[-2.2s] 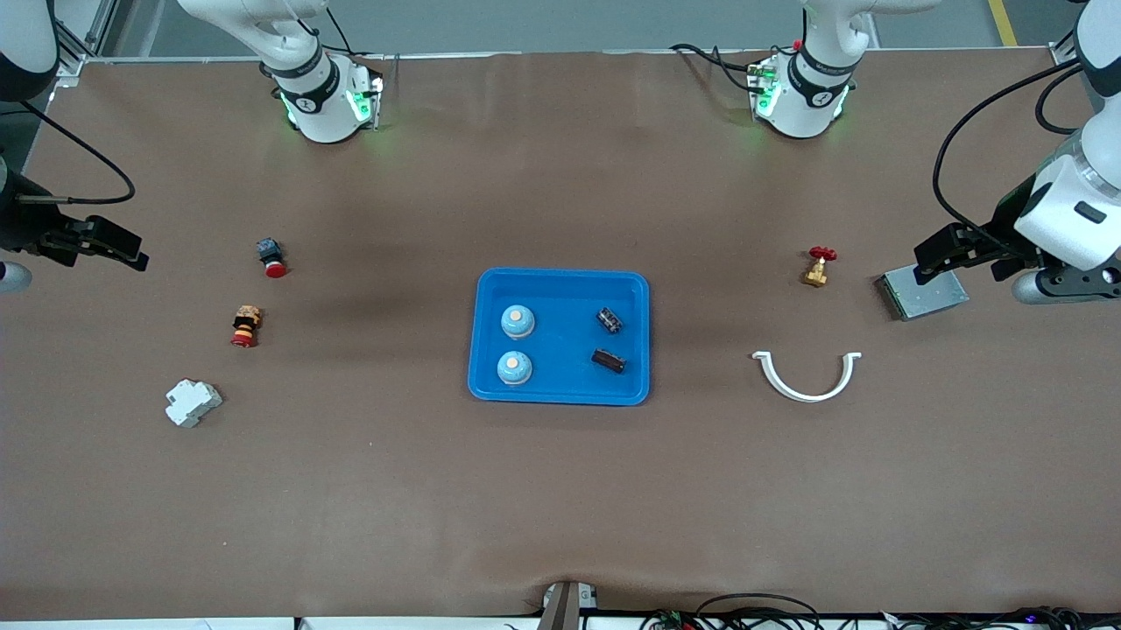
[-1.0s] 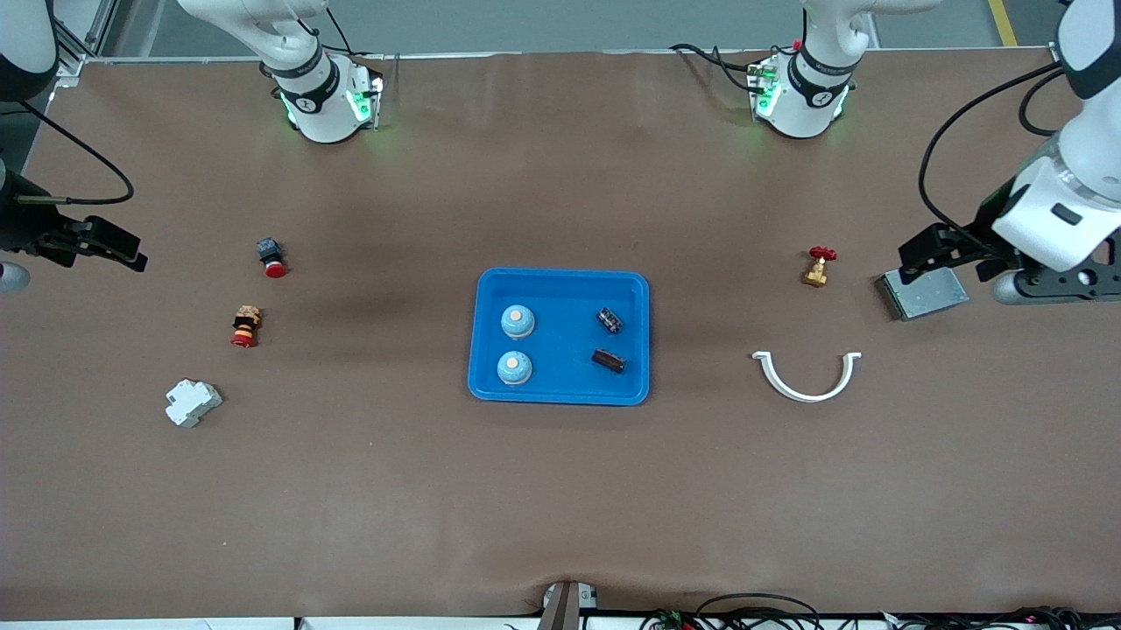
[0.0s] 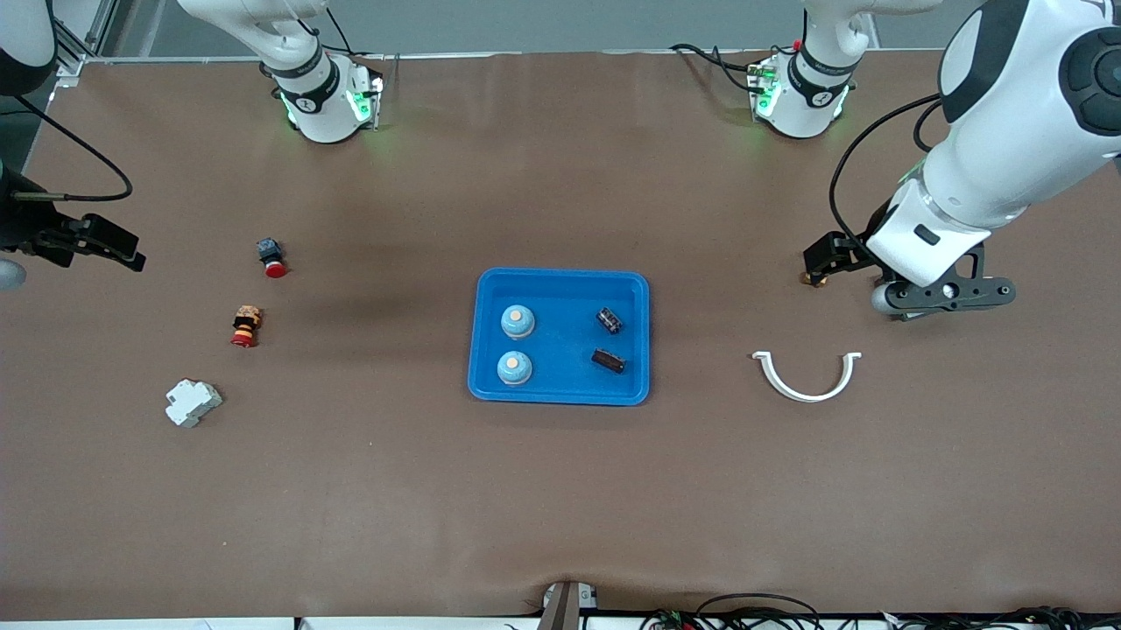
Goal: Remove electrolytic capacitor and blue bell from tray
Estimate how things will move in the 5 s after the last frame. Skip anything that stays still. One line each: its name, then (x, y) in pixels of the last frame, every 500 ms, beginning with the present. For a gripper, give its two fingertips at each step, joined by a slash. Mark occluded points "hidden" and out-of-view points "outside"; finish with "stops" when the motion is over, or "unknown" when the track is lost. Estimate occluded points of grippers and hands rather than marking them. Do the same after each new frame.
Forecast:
robot's left gripper: (812, 280)/(879, 276) (763, 286)/(827, 276) (719, 312)/(778, 296) (688, 329)/(743, 308) (666, 355)/(714, 329) (645, 367)/(690, 339) (639, 371)/(681, 343) (599, 361)/(637, 331) (592, 354)/(625, 321) stops
robot's right gripper: (73, 261)/(140, 265) (72, 262)/(139, 266) (61, 260)/(127, 266) (69, 263)/(136, 267) (70, 264)/(136, 268) (71, 264)/(137, 269) (72, 264)/(138, 269) (75, 265)/(141, 269) (91, 266)/(155, 270) (266, 277)/(321, 289) (390, 287)/(439, 301)

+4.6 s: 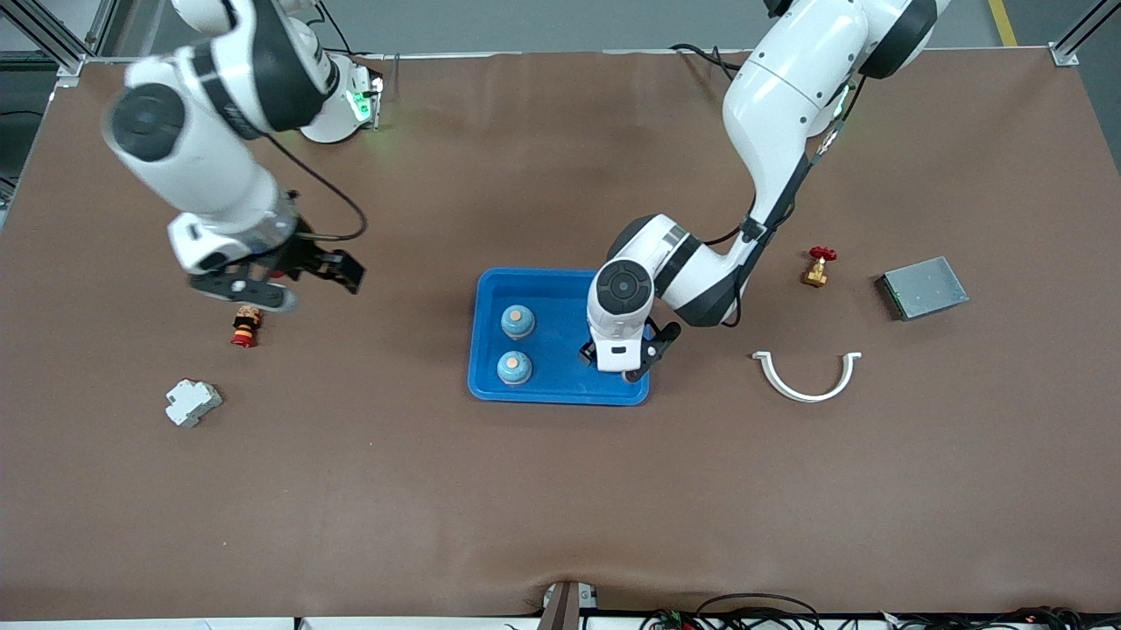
blue bell: (517, 320) (517, 320) (517, 320) (517, 320) (517, 320) (517, 320) (516, 322) (471, 334) (369, 351) (287, 360) (267, 363)
robot's left gripper: (595, 352)/(625, 319) (594, 360)/(620, 324) (597, 366)/(620, 330) (602, 370)/(619, 342) (605, 364)/(612, 352) (605, 367)/(612, 355) (617, 369)/(627, 357) (684, 398)/(696, 386) (758, 419)/(770, 409) (795, 418)/(806, 407) (811, 424)/(822, 413)
robot's right gripper: (301, 275)/(356, 288) (407, 291)/(455, 307) (458, 308)/(501, 324) (486, 314)/(526, 330) (492, 318)/(531, 335) (499, 315)/(537, 332) (507, 319)/(534, 331) (470, 326)/(500, 336) (343, 349)/(376, 352) (272, 361)/(304, 357) (247, 365)/(278, 357)

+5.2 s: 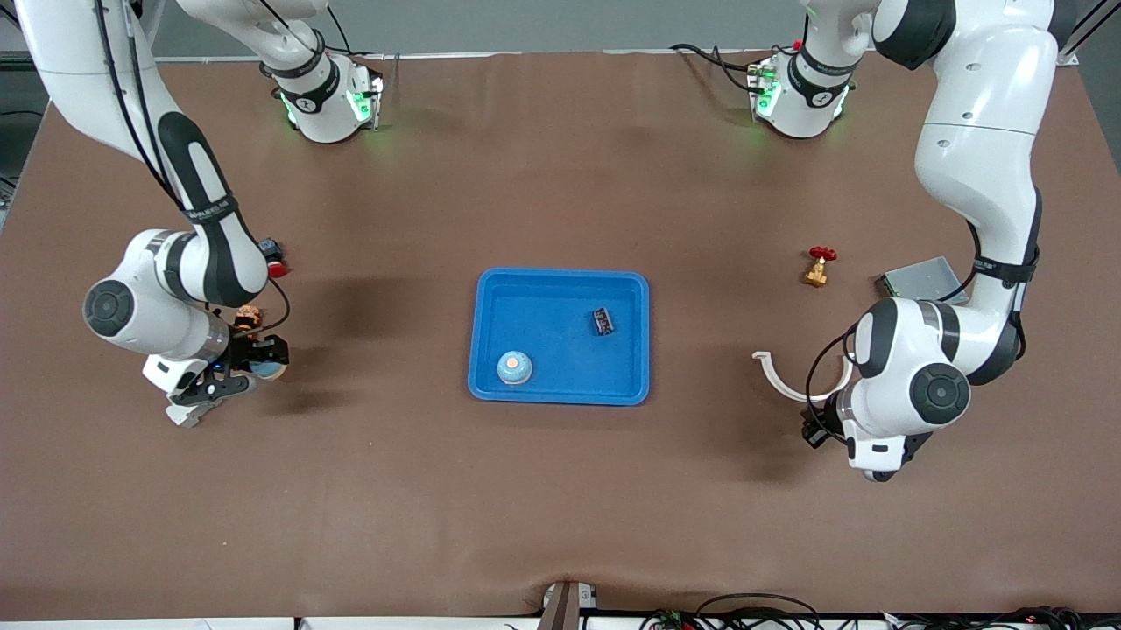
blue bell: (513, 367) (513, 367) (513, 367) (513, 367) (513, 367) (513, 367) (513, 367) (513, 367) (513, 367) (437, 373) (332, 383)
robot's left gripper: (811, 425)/(821, 414) (810, 429)/(820, 418) (804, 431)/(814, 421) (803, 435)/(816, 420) (792, 440)/(824, 409) (762, 422)/(799, 389) (695, 395)/(730, 359) (624, 359)/(658, 323) (599, 341)/(632, 308) (582, 328)/(615, 297) (581, 327)/(615, 298)
robot's right gripper: (253, 366)/(283, 359) (263, 367)/(292, 360) (273, 361)/(319, 353) (413, 324)/(463, 331) (460, 353)/(507, 364) (482, 365)/(526, 376) (495, 367)/(537, 378) (501, 364)/(543, 375) (499, 363)/(530, 372) (413, 379)/(448, 383) (293, 395)/(326, 391)

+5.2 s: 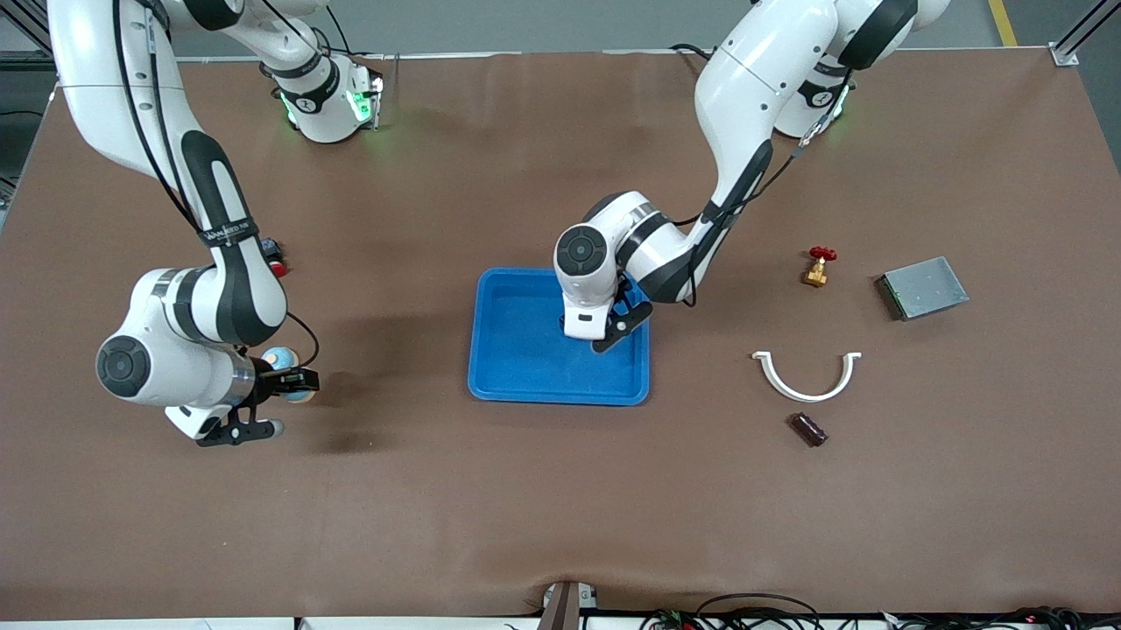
blue bell: (296, 387) (308, 375) (317, 367) (326, 362) stops
black capacitor with grey stripe: hidden hidden hidden hidden hidden hidden hidden hidden (830, 317) (816, 333) (807, 343)
robot's left gripper: (582, 327)/(616, 299) (583, 326)/(617, 299) (593, 322)/(606, 311) (593, 322)/(606, 311) (603, 325)/(616, 314) (641, 316)/(656, 304) (708, 297)/(725, 287) (790, 292)/(809, 286) (816, 303)/(833, 299) (806, 325)/(822, 322) (796, 335)/(812, 332)
robot's right gripper: (282, 390)/(314, 385) (294, 379)/(324, 373) (302, 371)/(332, 365) (312, 370)/(342, 364) (304, 370)/(347, 361) (283, 373)/(329, 364) (226, 382)/(275, 377) (136, 350)/(192, 343) (101, 301)/(159, 295) (66, 239)/(128, 241) (61, 227)/(129, 229)

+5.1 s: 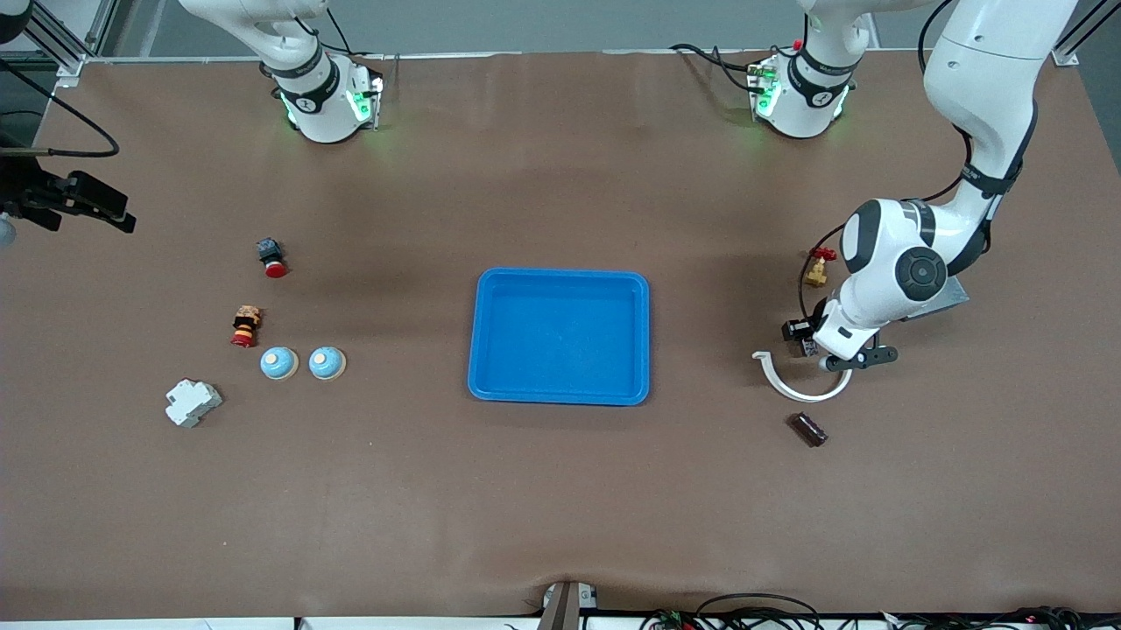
robot's left gripper: (796, 336)/(812, 333) (794, 338)/(809, 335) (787, 343)/(821, 337) (803, 351)/(849, 345) (856, 339)/(908, 337) (930, 310)/(991, 308) (978, 283)/(1046, 280) (958, 281)/(1031, 282) (937, 258)/(1017, 262) stops
robot's right gripper: (61, 225)/(130, 226) (33, 216)/(105, 218) (28, 228)/(101, 231) (25, 241)/(100, 243) (34, 243)/(106, 245) (43, 240)/(114, 242) (47, 239)/(117, 241) stops

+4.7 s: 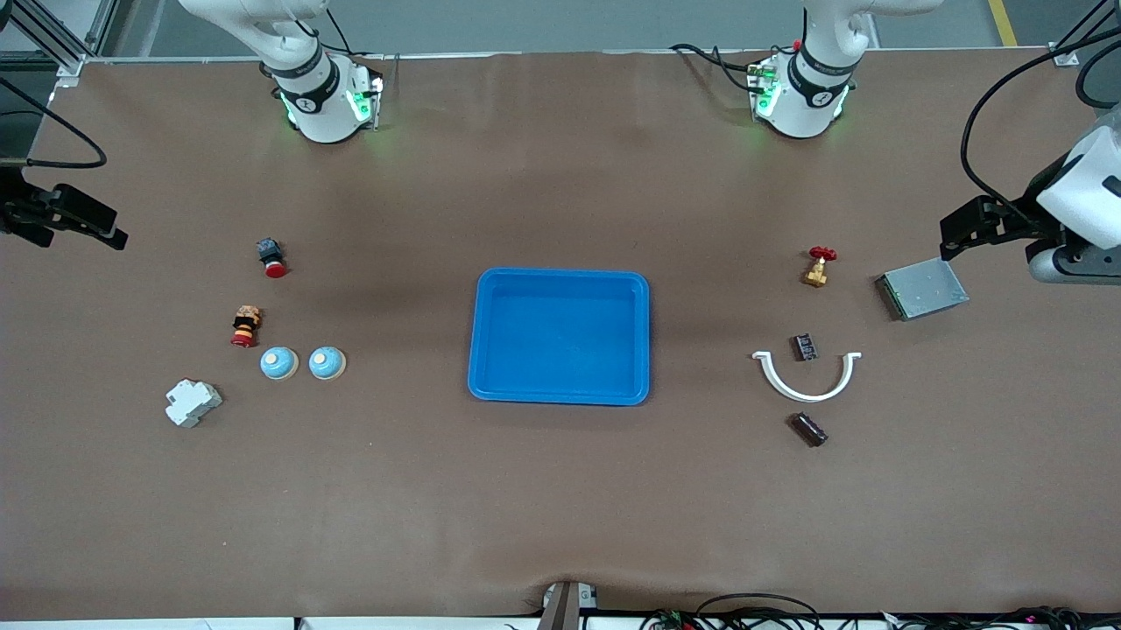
robot's left gripper: (943, 256)/(1023, 259) (926, 258)/(1001, 262) (922, 261)/(997, 265) (921, 263)/(994, 265) (922, 259)/(994, 260) (920, 257)/(992, 257) (918, 257)/(990, 257) (922, 258)/(994, 258) (927, 261)/(998, 261) (924, 261)/(995, 261) (931, 275)/(1003, 276)

